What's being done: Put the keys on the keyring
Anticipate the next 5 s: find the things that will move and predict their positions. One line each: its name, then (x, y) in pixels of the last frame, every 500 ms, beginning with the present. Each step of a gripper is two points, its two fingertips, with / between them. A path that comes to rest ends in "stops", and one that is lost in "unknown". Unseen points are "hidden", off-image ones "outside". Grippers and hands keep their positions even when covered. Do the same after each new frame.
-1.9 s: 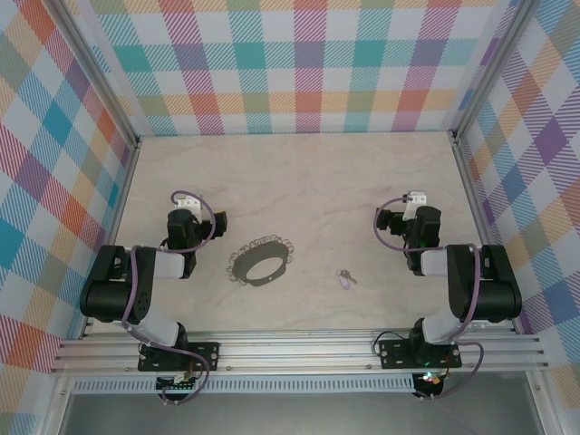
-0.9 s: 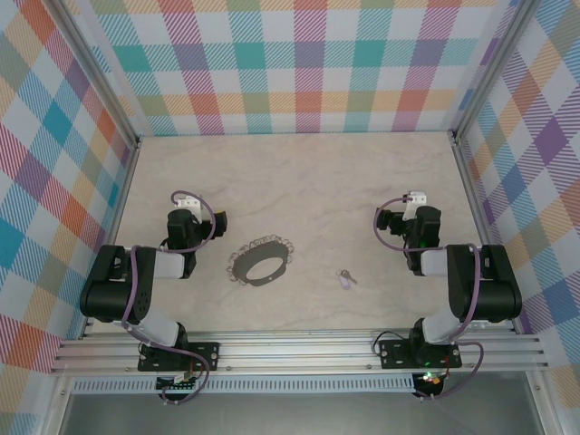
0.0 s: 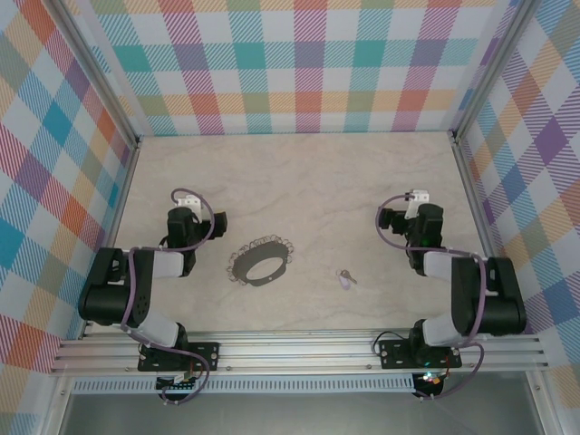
metal key organizer plate with rings: (260, 260) (260, 260) (260, 260) (260, 260) (260, 260) (260, 260) (260, 260) (261, 260) (268, 256) (281, 249) (281, 244)
robot's left gripper: (189, 214)/(218, 213) (182, 200)/(212, 194) (205, 213)/(232, 204) (205, 223)/(229, 206) (208, 225)/(232, 209) (213, 227)/(238, 212) (215, 227)/(240, 213) (216, 226)/(241, 211) (220, 218)/(245, 206) (243, 217)/(260, 212) (282, 209)/(290, 211)
robot's right gripper: (385, 207)/(415, 208) (381, 190)/(404, 197) (321, 243)/(336, 245) (296, 258)/(307, 257) (289, 261)/(299, 260) (288, 261)/(296, 260) (287, 261)/(292, 261) (289, 260)/(290, 260) (291, 246)/(291, 245) (296, 234)/(296, 233) (297, 218)/(297, 217)

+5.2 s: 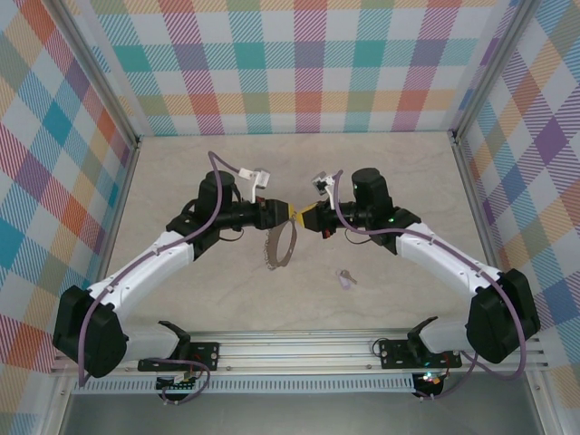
metal key organizer plate with rings: (280, 242) (284, 243) (287, 248) (289, 253) (294, 256) (305, 255) (316, 254) (318, 246) (309, 239) (313, 238) (318, 240)
robot's left gripper: (286, 208)/(294, 210) (294, 210)/(300, 212) (300, 212)/(303, 214) (303, 215)/(305, 217) (300, 219)/(303, 223) (301, 224)/(302, 225) (300, 226)/(302, 229) (304, 221)/(305, 221) (302, 220)/(302, 221) (305, 215)/(305, 215) (307, 218)/(307, 218)
robot's right gripper: (297, 217)/(297, 216) (299, 217)/(299, 217) (303, 219)/(303, 218) (303, 221)/(303, 221) (302, 225)/(302, 225) (302, 226)/(302, 226) (304, 220)/(304, 220) (306, 214)/(306, 214) (325, 198)/(332, 195) (317, 212)/(320, 208) (312, 215)/(313, 213)

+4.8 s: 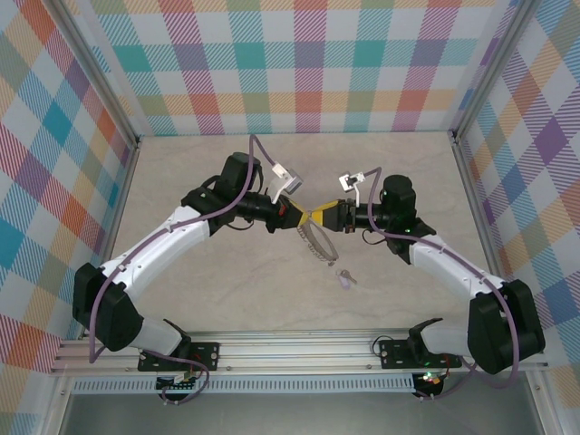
metal key organizer plate with rings: (317, 239) (318, 241) (311, 255) (309, 241) (312, 236) (315, 231) (318, 225) (318, 216) (313, 204) (310, 196) (307, 194)
robot's left gripper: (307, 217)/(307, 218) (307, 219)/(307, 220) (305, 221)/(305, 221) (277, 193)/(298, 206) (240, 195)/(270, 198) (237, 206)/(268, 201) (260, 201)/(282, 196) (295, 195)/(304, 195) (292, 185)/(311, 185) (278, 176)/(300, 174) (285, 172)/(295, 171)
robot's right gripper: (313, 215)/(315, 212) (311, 217)/(311, 216) (309, 219)/(309, 219) (312, 213)/(313, 212) (317, 204)/(317, 204) (320, 203)/(320, 203) (327, 202)/(328, 202) (319, 190)/(319, 190) (314, 178)/(314, 178) (315, 170)/(315, 170) (311, 169)/(312, 169)

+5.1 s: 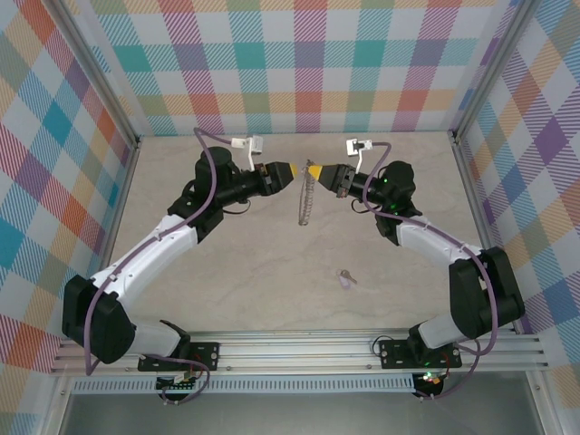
metal key organizer plate with rings: (306, 193) (299, 201) (299, 200) (306, 193) (311, 195) (309, 199) (306, 201) (317, 220) (317, 222) (314, 212) (318, 217)
robot's left gripper: (286, 169)/(295, 168) (295, 166)/(302, 165) (299, 166)/(304, 165) (305, 169)/(308, 168) (309, 172)/(309, 172) (309, 169)/(309, 170) (308, 184)/(308, 184) (316, 191)/(316, 192) stops
robot's right gripper: (311, 168)/(311, 168) (311, 168)/(311, 168) (312, 167)/(312, 167) (312, 166)/(312, 166) (322, 163)/(323, 162) (339, 167)/(343, 166) (333, 178)/(336, 174) (326, 185)/(327, 181) (324, 187)/(325, 184) (323, 189)/(323, 187) (321, 191)/(321, 190)

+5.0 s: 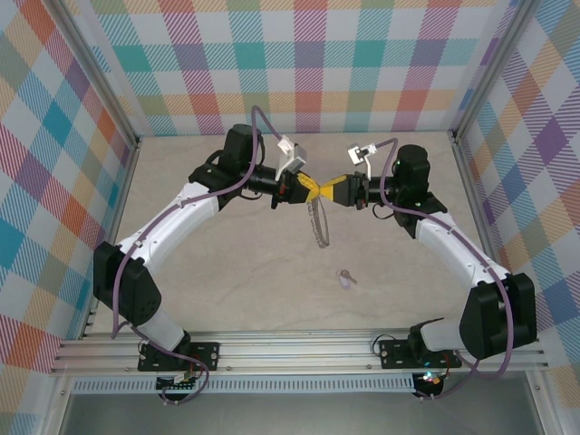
metal key organizer plate with rings: (318, 217) (313, 222) (315, 214) (318, 203) (320, 189) (321, 174) (322, 158) (320, 164) (317, 171) stops
robot's left gripper: (319, 192)/(319, 192) (319, 192)/(319, 192) (319, 179)/(319, 179) (311, 163)/(315, 168) (309, 156)/(313, 159) (314, 143)/(317, 145) (312, 133)/(314, 135) (314, 133)/(316, 134) stops
robot's right gripper: (321, 191)/(321, 190) (321, 190)/(321, 190) (323, 178)/(323, 178) (324, 174)/(324, 174) (327, 153)/(327, 153) (335, 132)/(335, 132) (332, 127)/(332, 127) (327, 129)/(327, 128) (325, 129)/(325, 129) stops

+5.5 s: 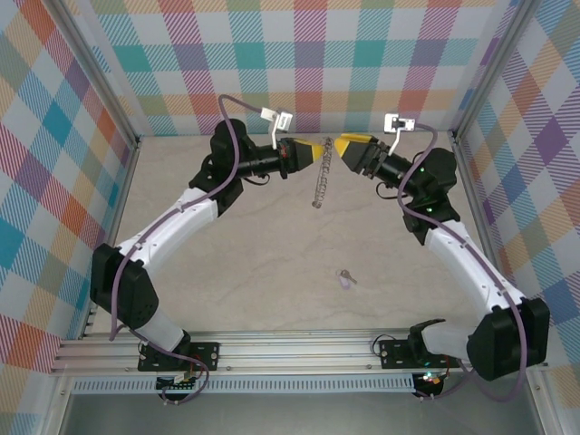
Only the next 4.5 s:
metal key organizer plate with rings: (323, 173) (322, 185) (321, 197) (324, 206) (327, 205) (324, 200) (316, 193) (321, 185) (326, 177) (331, 169)
robot's left gripper: (322, 149)/(322, 149) (319, 159)/(319, 159) (322, 170)/(322, 170) (324, 171)/(324, 171) (324, 171)/(324, 171) (325, 171)/(325, 171) (325, 162)/(326, 166) (309, 149)/(315, 155) (314, 138)/(317, 141) (319, 137)/(321, 139)
robot's right gripper: (337, 141)/(342, 137) (337, 166)/(343, 161) (330, 171)/(333, 166) (329, 168)/(331, 165) (328, 169)/(329, 167) (327, 172)/(327, 171) (328, 171)/(328, 170) (332, 163)/(332, 163) (337, 146)/(337, 146) (337, 139)/(337, 138)

